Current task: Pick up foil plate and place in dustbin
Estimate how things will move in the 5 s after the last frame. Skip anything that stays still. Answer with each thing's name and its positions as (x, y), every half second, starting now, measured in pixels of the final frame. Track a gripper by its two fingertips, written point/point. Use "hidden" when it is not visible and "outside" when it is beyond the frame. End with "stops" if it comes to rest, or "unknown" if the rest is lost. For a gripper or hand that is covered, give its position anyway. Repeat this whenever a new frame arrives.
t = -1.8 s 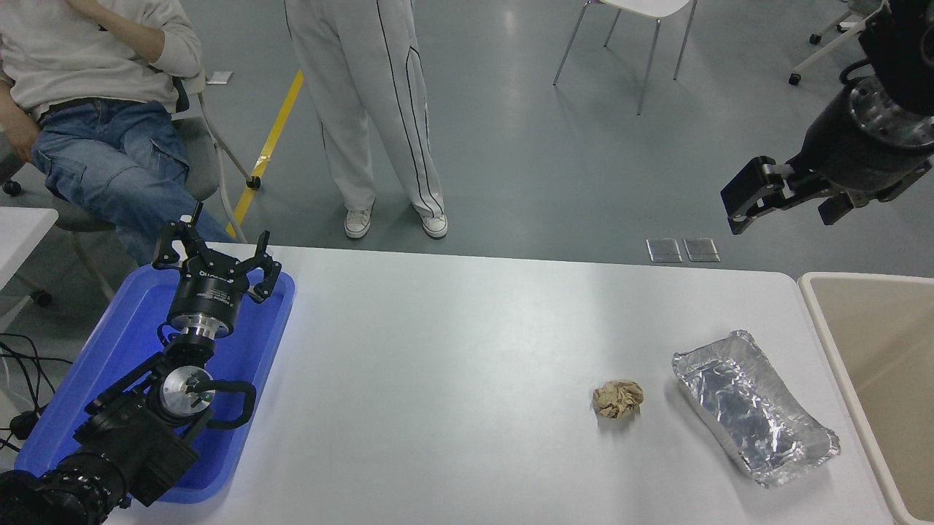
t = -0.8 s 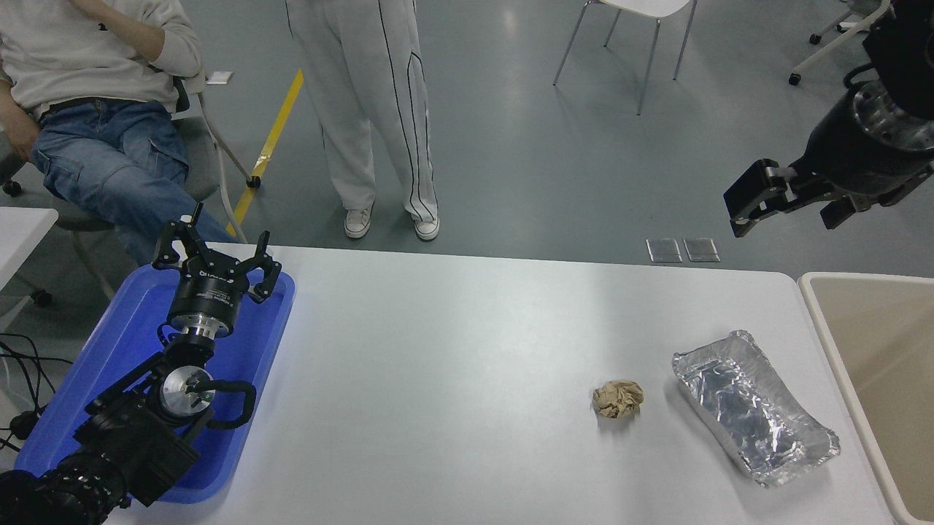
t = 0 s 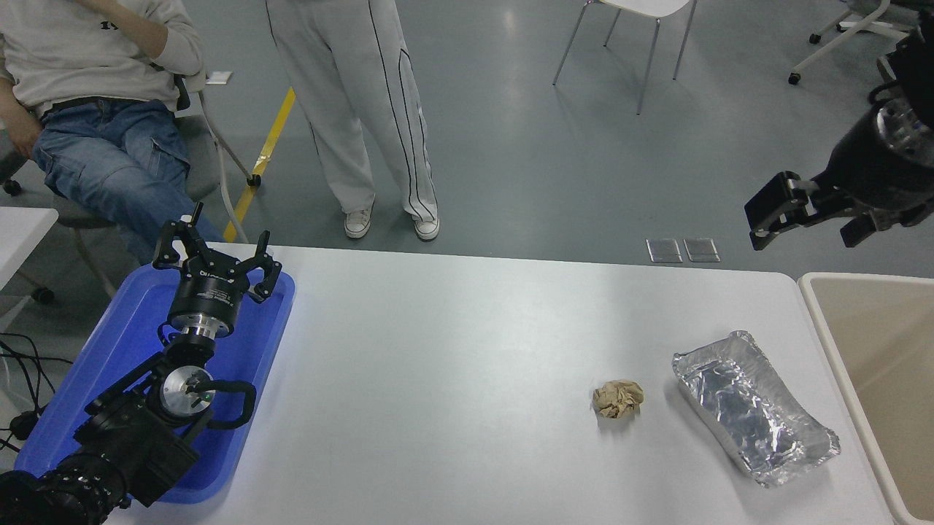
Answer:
aluminium foil plate: (753, 408) (753, 408) (753, 408) (753, 408) (753, 408) (753, 408) (749, 410) (750, 420) (763, 416) (779, 406) (798, 383)
robot's right gripper: (762, 239)/(847, 236) (796, 292)/(882, 288) (808, 363)/(884, 358) (795, 389)/(856, 377) (785, 399)/(841, 386) (764, 403)/(814, 395) (781, 408)/(792, 407) (784, 435)/(784, 435) (804, 428)/(804, 428) (829, 423)/(829, 423) (849, 400)/(849, 400)

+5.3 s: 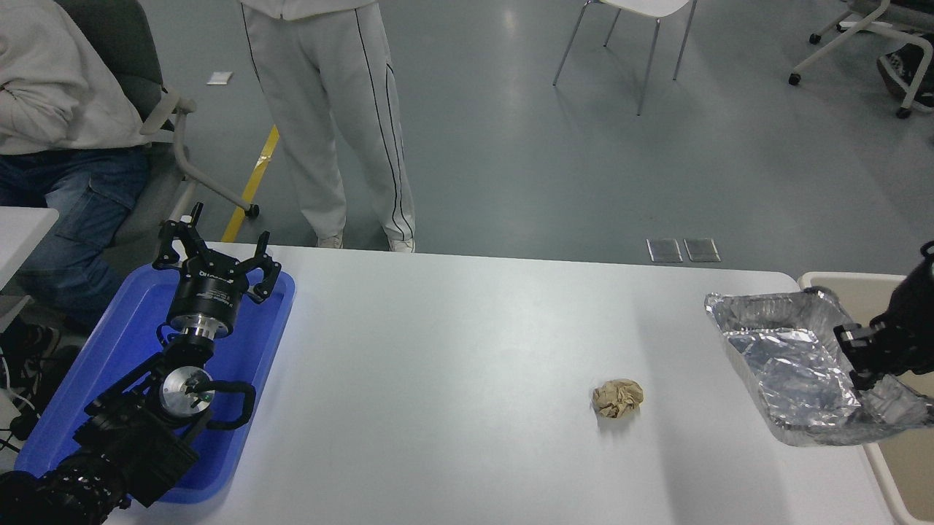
aluminium foil plate: (810, 367) (832, 291) (877, 274) (933, 280) hidden hidden (932, 358) (931, 379) (928, 388) hidden hidden
robot's right gripper: (865, 379)/(865, 379) (888, 302)/(888, 302) outside outside outside outside outside outside outside outside outside

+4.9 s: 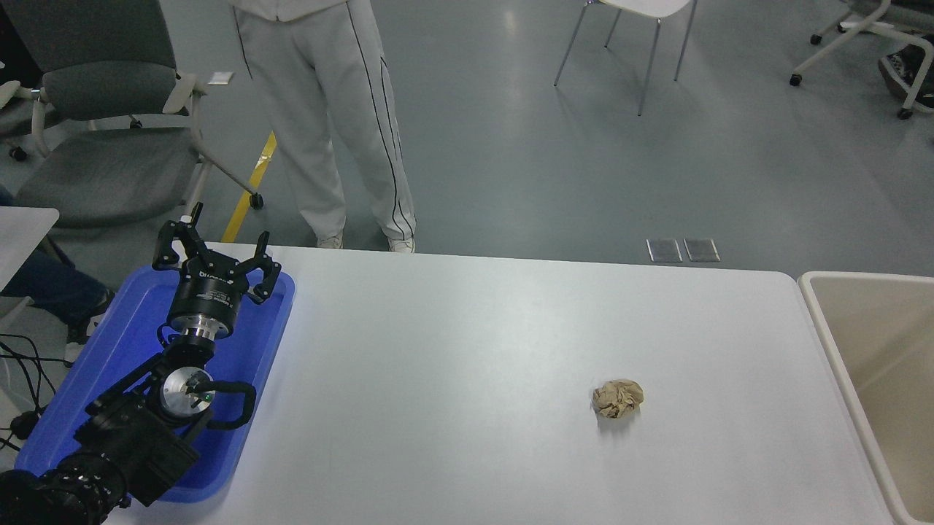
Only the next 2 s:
robot's right gripper: outside outside (904, 379)/outside (862, 364)/outside (812, 289)/(898, 300)

